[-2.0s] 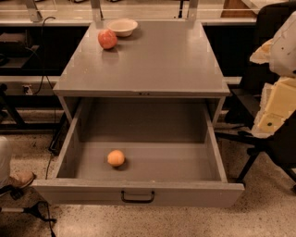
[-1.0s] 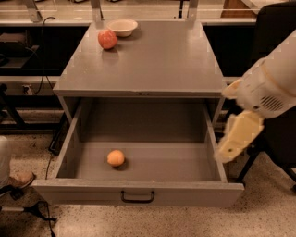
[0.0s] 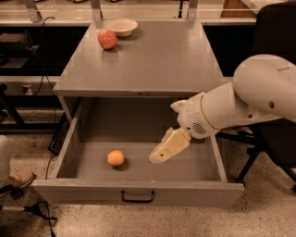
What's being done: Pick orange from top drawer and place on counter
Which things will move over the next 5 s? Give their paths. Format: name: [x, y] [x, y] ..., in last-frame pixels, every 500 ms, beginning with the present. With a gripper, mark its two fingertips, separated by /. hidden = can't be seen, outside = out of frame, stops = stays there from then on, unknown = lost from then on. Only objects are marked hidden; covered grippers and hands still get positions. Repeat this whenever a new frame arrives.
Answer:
orange: [116, 158] [116, 158] [116, 158] [116, 158] [116, 158] [116, 158] [116, 158] [116, 158] [116, 158] [116, 153] [115, 150]
robot gripper: [153, 160]/[171, 106] [149, 162]/[165, 110] [145, 160]/[159, 111] [136, 163]/[147, 115] [127, 166]/[134, 118] [118, 171]/[123, 123] [109, 175]/[112, 127] [111, 175]/[114, 128] [114, 173]/[118, 132] [114, 164]/[117, 140] [113, 159]/[115, 141]

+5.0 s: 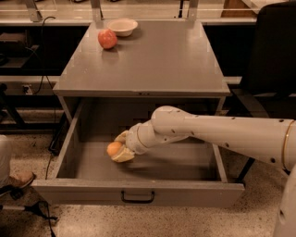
orange: [115, 150] [124, 139] [144, 120] [155, 108] [161, 101] [170, 79] [167, 59] [157, 50] [152, 52] [148, 55] [148, 58]
robot gripper: [113, 159]/[115, 141] [121, 149]/[123, 131] [141, 131]/[144, 112] [150, 118]/[155, 99] [156, 111]/[162, 93] [165, 89]/[170, 71] [163, 69]/[168, 52] [152, 59]/[157, 44] [148, 60]/[153, 46] [145, 63]/[151, 48] [145, 66]/[151, 51]

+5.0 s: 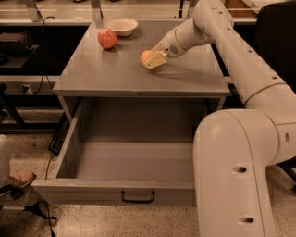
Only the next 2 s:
robot gripper: [145, 66]/[151, 51] [146, 68]/[152, 51] [147, 69]/[153, 51] [155, 73]/[169, 41] [170, 70]/[191, 35]

